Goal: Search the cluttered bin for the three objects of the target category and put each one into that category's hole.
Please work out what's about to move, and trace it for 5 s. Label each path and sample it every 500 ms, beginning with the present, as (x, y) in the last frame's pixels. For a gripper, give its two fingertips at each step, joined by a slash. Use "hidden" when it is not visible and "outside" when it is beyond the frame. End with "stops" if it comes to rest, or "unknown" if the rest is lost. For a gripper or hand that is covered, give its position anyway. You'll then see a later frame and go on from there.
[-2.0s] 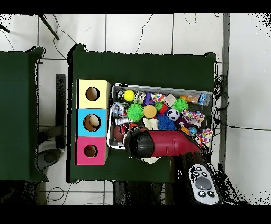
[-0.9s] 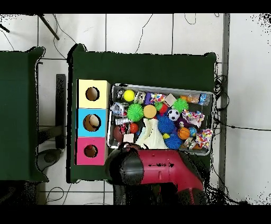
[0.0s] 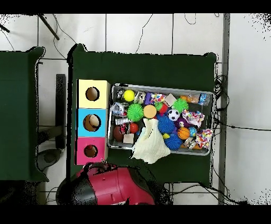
crumpled colorful patterned paper: (103, 165) (90, 169) (84, 178) (88, 173) (90, 170) (90, 169) (89, 168) (87, 161) (91, 150) stops
gripper: (108, 162)/(108, 162) (93, 168)/(93, 168) (90, 174)/(90, 174) (93, 168)/(93, 168) (94, 166)/(94, 166) (94, 165)/(94, 165) (93, 165)/(93, 165) (90, 158)/(90, 158) (95, 148)/(95, 148) (98, 145)/(98, 145) (95, 146)/(95, 146)

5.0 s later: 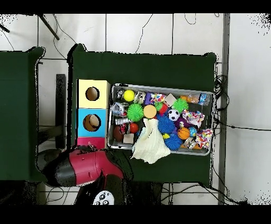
crumpled colorful patterned paper: (91, 149) (89, 152) (87, 152) (86, 149) (86, 146) (86, 145) stops
gripper: (95, 146)/(95, 146) (91, 149)/(91, 149) (90, 149)/(90, 149) (90, 146)/(90, 146) (89, 142)/(89, 142) (89, 140)/(89, 140) (85, 140)/(93, 141) (84, 140)/(93, 141) (84, 140)/(93, 141) (82, 139)/(91, 139) (82, 138)/(91, 139)

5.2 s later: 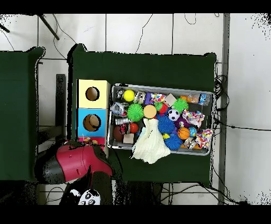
gripper: (83, 138)/(92, 139) (88, 135)/(97, 137) (91, 132)/(100, 133) (93, 128)/(102, 129) (103, 127)/(112, 129) (104, 129)/(113, 131) (100, 128)/(109, 130) (97, 134)/(106, 135) (97, 139)/(106, 140) (97, 142)/(106, 143) (97, 147)/(106, 149)

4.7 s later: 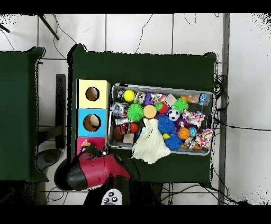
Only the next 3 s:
gripper: (97, 144)/(106, 146) (97, 148)/(105, 149) (96, 147)/(105, 149) (101, 143)/(110, 145) (102, 140)/(112, 142) (102, 144)/(112, 146) (116, 140)/(126, 143)

